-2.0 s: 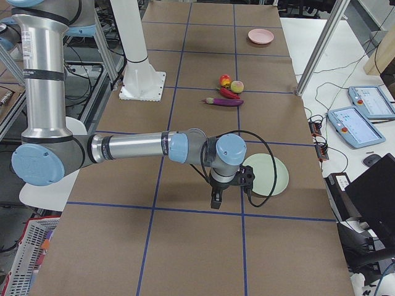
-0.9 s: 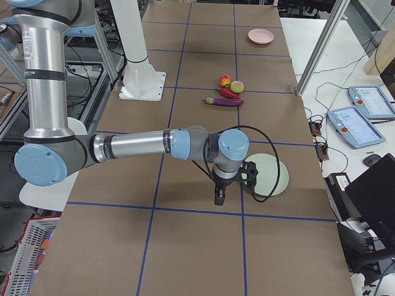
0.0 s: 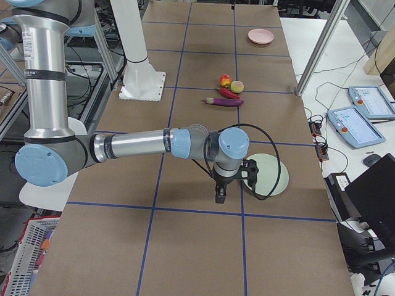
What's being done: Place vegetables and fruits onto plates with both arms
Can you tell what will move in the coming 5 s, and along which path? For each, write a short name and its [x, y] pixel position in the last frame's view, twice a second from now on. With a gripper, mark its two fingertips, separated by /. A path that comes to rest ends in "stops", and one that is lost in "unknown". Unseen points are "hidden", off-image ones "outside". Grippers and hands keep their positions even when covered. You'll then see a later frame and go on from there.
robot's left gripper: [236, 5]/[231, 11] [232, 21]/[229, 27] [223, 40]/[222, 47] [224, 58]/[225, 64] [224, 70]/[225, 77] [225, 73]/[226, 80] [224, 79]/[225, 86] [222, 85]/[223, 91] [222, 88]/[223, 95] [224, 90]/[225, 97] [225, 90]/[226, 97]

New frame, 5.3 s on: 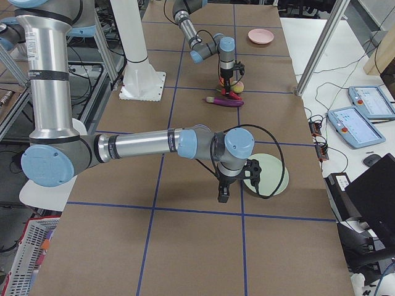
red chili pepper: [230, 94] [231, 94] [233, 93] [242, 81] [251, 68] [259, 50] [260, 41] [261, 32] [262, 26] [262, 23] [262, 21]
robot's left gripper: [225, 92]/[226, 97] [225, 92]/[226, 97] [226, 93]/[227, 96] [232, 85]/[233, 88] [244, 69]/[246, 72] [249, 48]/[251, 50] [247, 35]/[247, 38] [249, 29]/[249, 32] [252, 26]/[252, 28] [254, 23]/[254, 25] [256, 21]/[256, 24]
robot's right gripper: [221, 177]/[221, 198] [221, 177]/[221, 198] [221, 176]/[221, 198] [226, 173]/[227, 194] [227, 172]/[229, 194] [232, 160]/[235, 180] [244, 124]/[245, 141] [245, 89]/[244, 104] [238, 71]/[236, 84] [231, 62]/[229, 72] [229, 65]/[227, 74]

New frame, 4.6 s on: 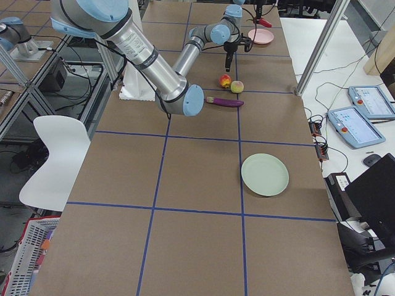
red-yellow pomegranate: [225, 81] [225, 81] [225, 81] [225, 81] [225, 81] [226, 81] [227, 79] [229, 72] [237, 67] [250, 65] [263, 64]
robot's left gripper: [255, 22]/[255, 25] [256, 21]/[256, 24] [257, 21]/[257, 24] [257, 21]/[257, 24] [257, 21]/[257, 24] [257, 21]/[257, 24] [257, 22]/[257, 25] [254, 27]/[254, 30] [252, 32]/[252, 35] [253, 32]/[254, 39] [259, 30]/[260, 38]
robot's right gripper: [230, 62]/[228, 72] [229, 66]/[227, 75] [226, 70]/[225, 79] [226, 72]/[225, 81] [227, 74]/[226, 83] [226, 75]/[225, 84] [227, 76]/[226, 84] [228, 69]/[228, 76] [235, 61]/[234, 69] [246, 58]/[245, 66] [265, 58]/[264, 67]

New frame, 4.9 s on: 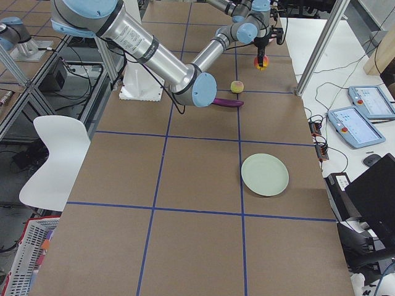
red-yellow pomegranate: [261, 62] [278, 80] [281, 103] [277, 128] [272, 154] [265, 159] [261, 161] stops
robot's left gripper: [258, 30]/[260, 39] [258, 25]/[261, 33] [245, 26]/[249, 34] [225, 48]/[230, 56] [213, 63]/[217, 71] [209, 71]/[213, 79] [210, 83]/[214, 91] [209, 91]/[213, 98] [213, 93]/[215, 100] [216, 94]/[216, 102] [216, 96]/[215, 103]
robot's right gripper: [262, 57]/[261, 66] [279, 71]/[281, 79] [287, 105]/[293, 114] [283, 138]/[291, 147] [270, 150]/[277, 159] [262, 155]/[269, 164] [259, 150]/[267, 162] [266, 144]/[273, 158] [270, 136]/[276, 152] [269, 129]/[274, 144] [267, 118]/[272, 134]

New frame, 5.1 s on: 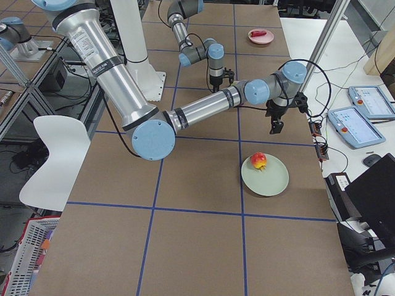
purple eggplant: hidden hidden hidden [230, 96] [246, 76] [264, 55] [274, 37] [275, 29] [273, 29] [271, 28] [269, 29]
robot's left gripper: [215, 96]/[215, 104] [213, 98]/[213, 105] [211, 101]/[211, 105] [216, 97]/[216, 100] [231, 78]/[232, 81] [250, 55]/[252, 58] [259, 37]/[260, 40] [261, 26]/[262, 28] [258, 28]/[259, 31] stops
robot's right gripper: [267, 117]/[272, 133] [268, 110]/[271, 127] [268, 99]/[270, 115] [265, 85]/[265, 100] [260, 78]/[260, 93] [256, 74]/[255, 87] [251, 71]/[251, 83] [247, 70]/[247, 81] [241, 73]/[241, 83] [239, 79]/[239, 88] [237, 81]/[238, 91]

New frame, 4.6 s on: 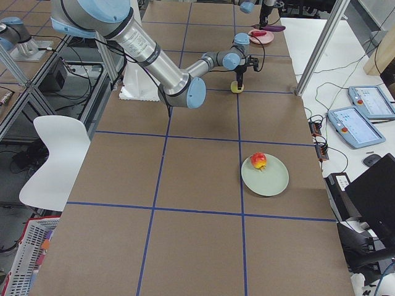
purple eggplant: [270, 28] [269, 29] [268, 30] [266, 32] [265, 34] stops
yellow-green peach: [237, 87] [237, 87] [237, 86] [242, 82] [248, 77] [254, 77] [263, 95] [272, 112] [275, 132] [274, 156] [274, 168]
robot's left gripper: [258, 28]/[258, 31] [258, 28]/[259, 31] [256, 30]/[257, 33] [252, 33]/[253, 36] [252, 31]/[252, 35] [254, 29]/[254, 36] [257, 25]/[256, 36] [258, 25]/[258, 35] [259, 21]/[259, 31] [254, 8]/[252, 16] [246, 0]/[243, 8]
robot's right gripper: [239, 80]/[239, 89] [237, 82]/[238, 91] [237, 82]/[238, 90] [242, 73]/[243, 82] [248, 70]/[249, 79] [253, 69]/[253, 78] [262, 79]/[264, 88] [270, 100]/[274, 110] [277, 125]/[284, 136] [274, 151]/[283, 163] [270, 166]/[277, 179]

